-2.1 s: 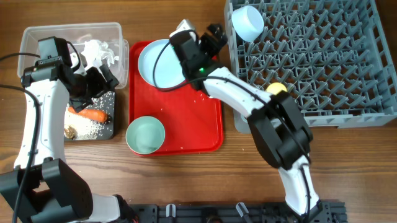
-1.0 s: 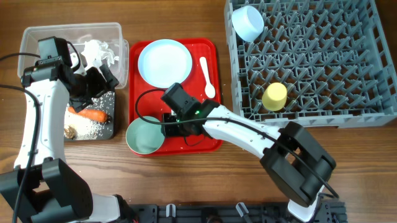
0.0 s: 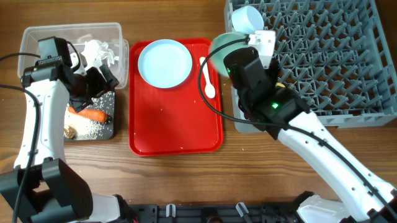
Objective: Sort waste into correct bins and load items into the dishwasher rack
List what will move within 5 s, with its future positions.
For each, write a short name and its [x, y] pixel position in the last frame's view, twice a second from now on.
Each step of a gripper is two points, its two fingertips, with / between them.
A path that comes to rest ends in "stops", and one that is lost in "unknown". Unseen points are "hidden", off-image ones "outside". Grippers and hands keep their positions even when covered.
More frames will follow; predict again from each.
green bowl: [230, 55] [275, 36] [264, 45] [251, 60] [251, 60] [251, 60] [251, 60] [251, 60] [251, 60] hidden [251, 60]
light blue plate: [165, 63] [165, 63] [165, 63] [165, 63] [165, 63] [165, 63] [166, 68] [168, 79] [170, 90] [197, 52] [269, 12]
robot's right gripper: [257, 57]/[258, 57] [287, 34]/[287, 34] [269, 41]/[274, 38] [223, 46]/[242, 33] [187, 68]/[212, 56] [174, 59]/[198, 57] [184, 65]/[193, 66] [195, 78]/[197, 78] [198, 89]/[198, 89] [228, 52]/[229, 52] [308, 22]/[308, 23]

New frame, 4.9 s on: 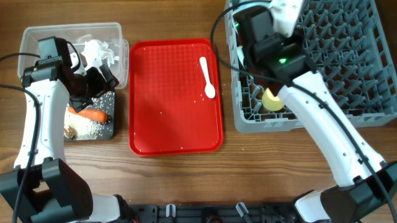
light blue plate: [261, 14] [304, 7] [290, 20] [287, 24] hidden [285, 27] stops
white plastic spoon: [207, 78] [207, 78] [207, 78] [207, 78] [207, 78] [207, 78] [207, 78] [209, 80] [208, 76] [241, 66] [311, 66]
robot's right gripper: [295, 30]/[295, 30] [340, 8]/[340, 8] [310, 24]/[310, 24] [277, 35]/[309, 31] [200, 62]/[232, 55] [185, 89]/[207, 84] [200, 79]/[217, 76] [212, 80]/[215, 79] [204, 86]/[206, 86] [249, 56]/[252, 56] [302, 60]/[303, 63]

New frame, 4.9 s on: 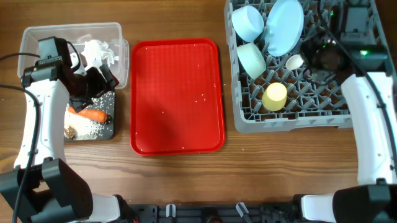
white plastic spoon: [312, 63] [306, 76] [302, 84] stops
robot's left gripper: [93, 99]/[118, 82] [93, 99]/[118, 82] [93, 99]/[118, 82] [93, 99]/[118, 82] [93, 99]/[118, 82] [93, 99]/[118, 82] [93, 99]/[118, 82] [93, 99]/[118, 82] [93, 99]/[118, 82] [88, 75]/[118, 62] [89, 100]/[122, 96]
robot's right gripper: [305, 56]/[306, 59] [293, 67]/[295, 80] [284, 56]/[296, 73] [268, 98]/[299, 98] [270, 89]/[303, 84] [273, 113]/[311, 100] [272, 119]/[305, 111] [268, 122]/[301, 114] stops

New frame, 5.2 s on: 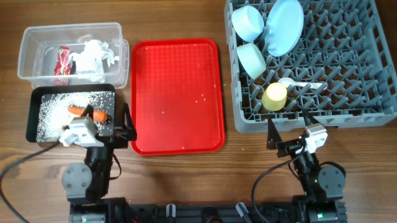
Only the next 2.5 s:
robot's left gripper: [92, 106]/[125, 103] [95, 111]/[128, 110] [100, 117]/[130, 114] stops

